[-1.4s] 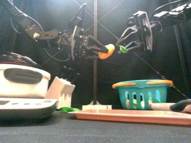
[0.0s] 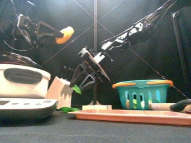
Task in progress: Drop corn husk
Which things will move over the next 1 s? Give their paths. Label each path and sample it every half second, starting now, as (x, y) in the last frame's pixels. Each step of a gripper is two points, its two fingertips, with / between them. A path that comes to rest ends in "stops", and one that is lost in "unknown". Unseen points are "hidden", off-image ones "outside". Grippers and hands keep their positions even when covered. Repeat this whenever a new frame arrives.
green toy corn husk: (76, 89) (75, 103) (74, 101)
robot's right gripper: (70, 83)/(78, 90) (70, 94)/(79, 99) (68, 91)/(77, 96)

